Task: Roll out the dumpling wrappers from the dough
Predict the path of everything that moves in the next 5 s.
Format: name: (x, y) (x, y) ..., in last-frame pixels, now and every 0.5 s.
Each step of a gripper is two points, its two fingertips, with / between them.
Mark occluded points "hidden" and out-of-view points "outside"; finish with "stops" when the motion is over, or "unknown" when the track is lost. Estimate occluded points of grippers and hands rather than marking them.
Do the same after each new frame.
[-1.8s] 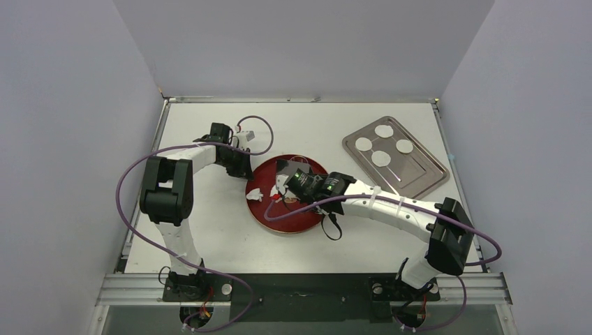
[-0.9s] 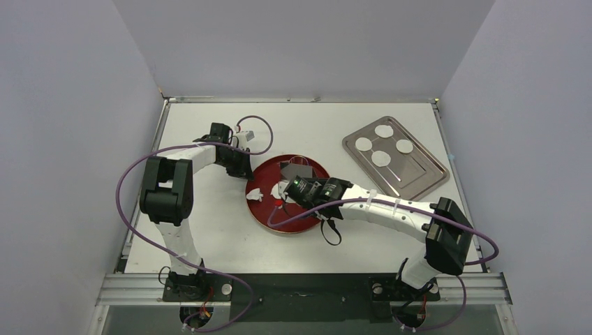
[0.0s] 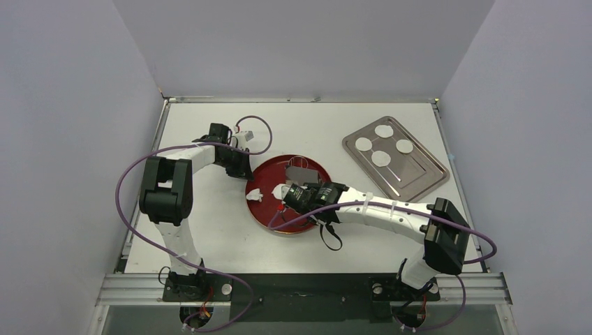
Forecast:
metal spatula with wooden handle: (314, 180) (317, 185) (319, 189) (320, 189) (318, 189) (315, 188) (310, 186) (292, 188) (270, 195) (264, 193) (262, 194)
left gripper: (248, 180)/(253, 176) (248, 180)/(253, 176) (248, 180)/(253, 177) (247, 180)/(252, 177) (247, 181)/(251, 177) (247, 177)/(251, 174) (249, 164)/(253, 161) (254, 151)/(260, 147) (279, 184)/(288, 181) (285, 190)/(295, 186) (283, 191)/(293, 186)
right gripper: (327, 190)/(331, 184) (330, 194)/(333, 188) (332, 198)/(335, 191) (333, 197)/(336, 190) (331, 196)/(334, 189) (329, 195)/(332, 188) (328, 192)/(330, 186) (321, 192)/(321, 185) (311, 194)/(311, 187) (311, 191)/(310, 183) (310, 187)/(308, 180)

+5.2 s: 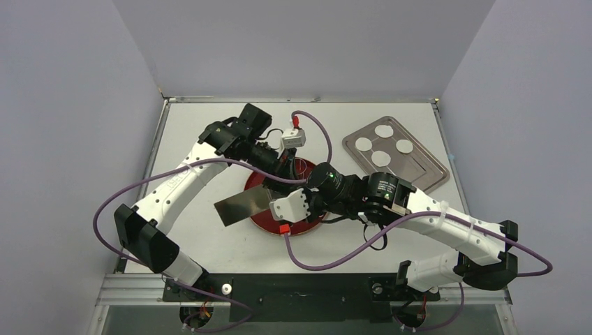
metal spatula with wooden handle: (260, 198) (262, 194) (263, 191) (265, 187) (265, 189) (265, 190) (278, 190) (311, 182) (312, 179) stops
left gripper: (282, 191)/(291, 185) (282, 188)/(290, 182) (286, 187)/(293, 181) (289, 187)/(296, 180) (290, 187)/(297, 180) (290, 188)/(297, 181) (290, 179)/(297, 173) (286, 152)/(292, 148) (273, 162)/(279, 158) (261, 174)/(268, 170) (250, 185)/(256, 182)
right gripper: (310, 183)/(307, 177) (310, 191)/(306, 167) (317, 192)/(311, 173) (324, 192)/(316, 179) (316, 189)/(311, 178) (308, 186)/(306, 177) (311, 184)/(309, 177) (327, 179)/(325, 173) (322, 176)/(322, 171) (316, 173)/(319, 170) (309, 171)/(316, 169)

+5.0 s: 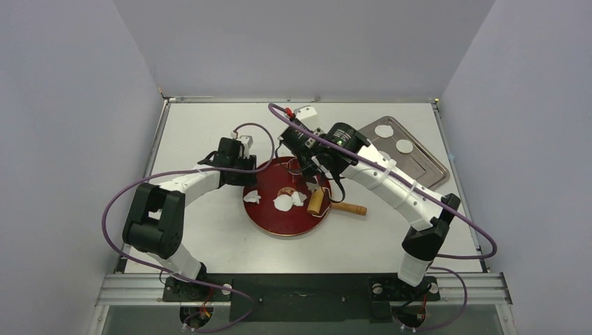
metal spatula with wooden handle: (312, 177) (305, 176) (301, 176) (297, 176) (293, 176) (289, 178) (292, 176) (297, 178) (303, 176) stops
right gripper: (309, 171)/(315, 169) (301, 170)/(308, 169) (295, 170)/(302, 168) (291, 169)/(297, 168) (286, 169)/(292, 167) (280, 170)/(287, 167) (286, 168)/(292, 166) (292, 169)/(298, 167) (303, 165)/(309, 165) (307, 164)/(313, 165) (309, 163)/(316, 166)

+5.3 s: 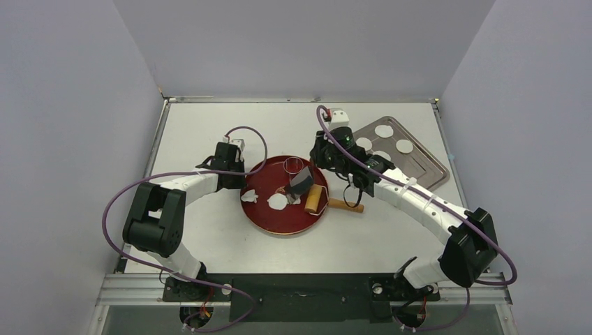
metal spatula with wooden handle: (306, 175) (287, 190) (290, 192) (299, 192) (300, 193) (305, 191) (300, 181) (280, 184) (271, 184) (275, 175) (286, 162)
round white dough wrapper: (278, 201) (249, 213) (252, 214) stops
crumpled white dough scrap: (249, 196) (248, 195) (251, 195) (251, 195) (251, 195) (253, 195) (253, 195) (253, 195) (253, 194) (255, 190) (263, 190)
left gripper: (240, 189)/(246, 186) (239, 189)/(245, 186) (240, 189)/(247, 186) (240, 189)/(247, 186) (241, 187)/(247, 184) (242, 179)/(248, 176) (230, 168)/(235, 164) (221, 168)/(227, 165) (222, 169)/(228, 165) (223, 170)/(228, 166) (230, 176)/(235, 172)
right gripper: (311, 162)/(317, 166) (299, 171)/(304, 176) (302, 172)/(307, 177) (312, 176)/(318, 180) (314, 177)/(320, 181) (315, 175)/(320, 180) (307, 171)/(313, 176) (292, 174)/(296, 180) (284, 173)/(289, 179) (285, 165)/(290, 171) (295, 152)/(300, 158)

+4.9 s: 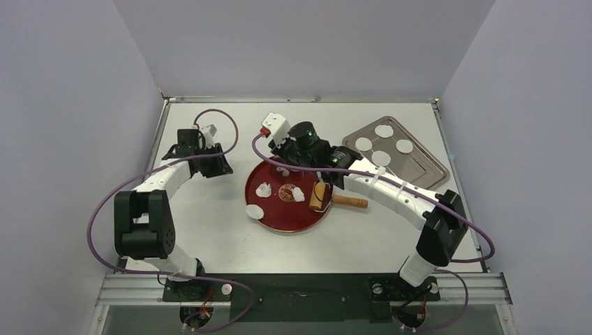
metal spatula with wooden handle: (287, 161) (283, 167) (280, 177) (282, 175) (282, 175) (281, 178) (276, 181) (281, 180) (292, 178) (298, 192) (292, 191)
round red plate: (289, 192) (289, 192) (288, 193) (287, 193) (286, 194) (283, 196) (284, 194) (284, 194) (284, 194) (284, 194) (277, 196)
round white dough wrapper: (254, 212) (254, 212) (254, 212) (254, 213) (253, 215) (252, 219) (254, 221) (254, 221) (254, 221) (254, 221) (247, 222)
metal ring cutter: (296, 165) hidden hidden hidden (291, 165) (287, 167) (285, 166) (285, 166) (285, 166) (285, 166) (278, 167)
left gripper: (228, 175)/(233, 171) (240, 184)/(245, 180) (241, 187)/(246, 184) (241, 189)/(247, 185) (240, 190)/(246, 186) (238, 190)/(243, 186) (238, 190)/(243, 186) (239, 189)/(245, 185) (241, 186)/(248, 182) (229, 180)/(236, 177) (231, 233)/(238, 229)
right gripper: (295, 152)/(300, 157) (294, 158)/(298, 163) (290, 165)/(295, 171) (290, 161)/(296, 166) (290, 159)/(296, 164) (289, 160)/(295, 165) (286, 161)/(292, 167) (291, 160)/(297, 166) (302, 158)/(309, 164) (306, 172)/(313, 177) (302, 172)/(309, 177)

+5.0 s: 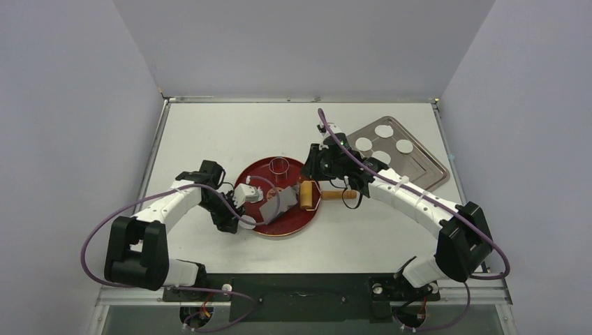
metal spatula with wooden handle: (292, 191) (291, 191) (287, 192) (287, 191) (290, 189) (301, 180) (359, 151) (410, 161) (428, 180) stops
round white dough wrapper: (247, 222) (247, 221) (252, 218) (256, 214) (258, 212) (268, 199) (326, 155) (376, 156) (399, 179) (408, 186) (406, 187)
left gripper: (231, 233)/(238, 230) (234, 228)/(240, 224) (242, 218)/(249, 214) (252, 204)/(259, 201) (239, 186)/(246, 181) (232, 173)/(240, 170) (233, 161)/(240, 156) (230, 154)/(237, 149) (222, 152)/(228, 147) stops
right gripper: (302, 172)/(309, 177) (300, 172)/(307, 177) (297, 173)/(304, 179) (301, 174)/(306, 179) (303, 171)/(308, 176) (317, 163)/(321, 169) (385, 143)/(387, 150) (429, 155)/(431, 162) (442, 174)/(444, 180) (434, 170)/(439, 175) (429, 169)/(434, 174)

